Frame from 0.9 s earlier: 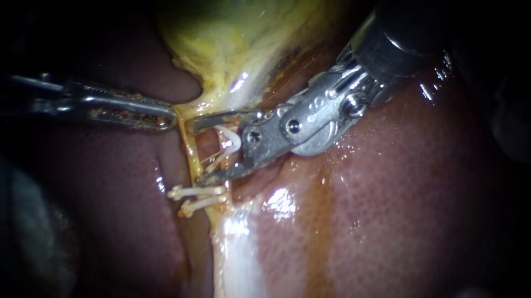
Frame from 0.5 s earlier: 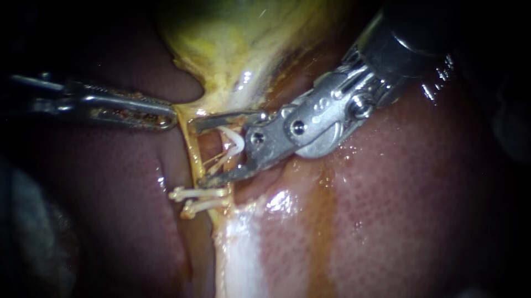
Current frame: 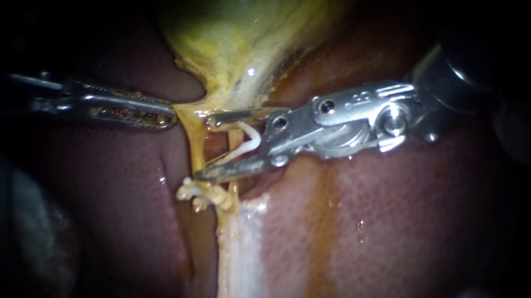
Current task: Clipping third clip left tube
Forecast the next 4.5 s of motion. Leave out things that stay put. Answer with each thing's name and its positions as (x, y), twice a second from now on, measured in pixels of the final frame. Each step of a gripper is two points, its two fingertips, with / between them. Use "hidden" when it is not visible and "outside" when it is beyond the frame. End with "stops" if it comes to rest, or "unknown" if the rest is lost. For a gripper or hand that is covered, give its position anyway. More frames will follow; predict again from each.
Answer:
white surgical clip: (236, 149) (227, 149) (224, 154) (235, 155) (235, 147) (200, 143) (191, 136) (185, 130) (182, 126) (184, 126)
yellowish tissue tube: (199, 164) (208, 162) (209, 162) (210, 161) (210, 161) (209, 161) (211, 160) (207, 155) stops
right gripper: (209, 119)/(196, 176) (207, 135)/(189, 168) (200, 147)/(185, 167) (213, 147)/(202, 166) (214, 140)/(202, 160) (177, 137)/(163, 156) (167, 127)/(153, 147) (160, 123)/(145, 139) (155, 122)/(144, 133) (154, 125)/(149, 131)

